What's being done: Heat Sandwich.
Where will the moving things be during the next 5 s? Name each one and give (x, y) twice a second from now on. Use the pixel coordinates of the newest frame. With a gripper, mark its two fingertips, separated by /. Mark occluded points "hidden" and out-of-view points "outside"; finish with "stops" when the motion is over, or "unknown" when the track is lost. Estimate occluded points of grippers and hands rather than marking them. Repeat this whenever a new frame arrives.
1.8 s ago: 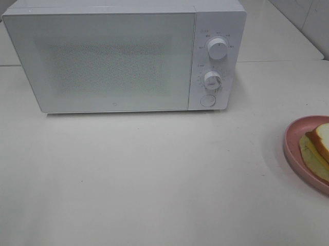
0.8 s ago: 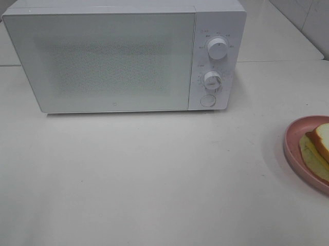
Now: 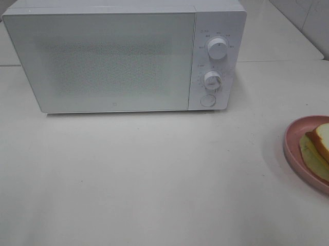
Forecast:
black robot gripper: outside outside outside outside (229, 95)/(232, 95) (220, 101)/(223, 101) (220, 102)/(230, 109) (230, 91)/(240, 147) (230, 115)/(231, 125) (227, 120)/(228, 126) (213, 109)/(214, 113)

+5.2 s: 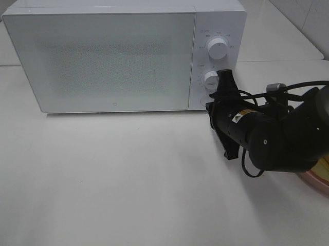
white microwave door: (105, 63) (105, 63) (105, 63) (105, 63) (105, 63) (105, 63) (105, 63) (105, 64) (86, 98) (50, 121) (48, 122)
black robot gripper: (208, 104)/(209, 108) (207, 99)/(208, 104) (203, 99)/(204, 104) (203, 98)/(204, 102) (205, 97)/(206, 101) (205, 97)/(206, 101) (205, 97)/(206, 101) (204, 97)/(205, 101) (204, 97)/(205, 101) (204, 97)/(205, 101) (208, 96)/(209, 101)

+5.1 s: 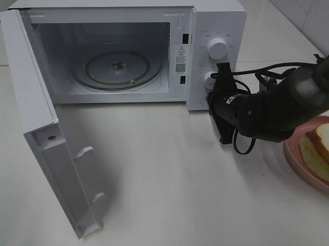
black robot gripper: (208, 96)/(209, 100) (215, 104)/(216, 108) (202, 110)/(202, 116) (223, 127)/(226, 136) (272, 142)/(278, 141) (287, 151)/(305, 143) (278, 159)/(315, 149) (278, 164)/(314, 154) (285, 168)/(309, 159) (292, 170)/(304, 163) (295, 169)/(304, 162)

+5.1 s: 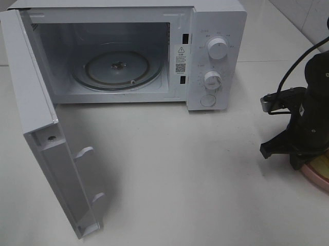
pink plate with sandwich: (327, 153) (328, 152) (328, 146) (328, 136) (326, 128) (315, 126) (280, 132) (253, 125) (225, 118) (200, 124) (189, 123)
black robot gripper: (296, 169)/(304, 162) (299, 169)/(307, 161) (305, 168)/(313, 160) (304, 159)/(311, 152) (302, 151)/(309, 144) (302, 146)/(305, 136) (293, 156)/(297, 138) (273, 143)/(275, 122) (253, 131)/(252, 105) (233, 137)/(229, 108) (223, 133)/(219, 106)

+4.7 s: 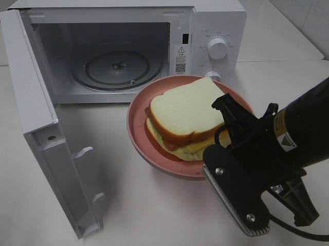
pink plate with sandwich: (191, 126) (188, 122) (164, 114) (143, 108) (131, 104) (123, 100) (117, 93) (116, 81) (117, 75) (124, 70) (126, 70)
black robot gripper: (226, 137)/(222, 109) (221, 131)/(216, 104) (194, 121)/(190, 94) (170, 113)/(166, 86) (155, 108)/(152, 83) (144, 103)/(141, 80) (134, 97)/(131, 75) (127, 90)/(125, 72) (125, 86)/(124, 70) (130, 82)/(129, 68) (132, 83)/(131, 67)

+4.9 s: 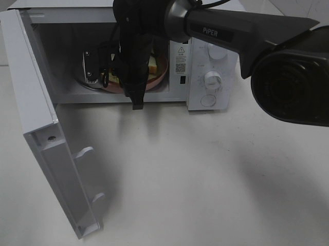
black robot gripper: (132, 82)/(131, 68) (131, 85)/(131, 64) (131, 88)/(131, 60) (134, 92)/(134, 57) (138, 94)/(138, 56) (152, 107)/(152, 66) (175, 122)/(180, 90) (199, 131)/(210, 108) (243, 139)/(257, 117) (314, 156)/(326, 128) outside

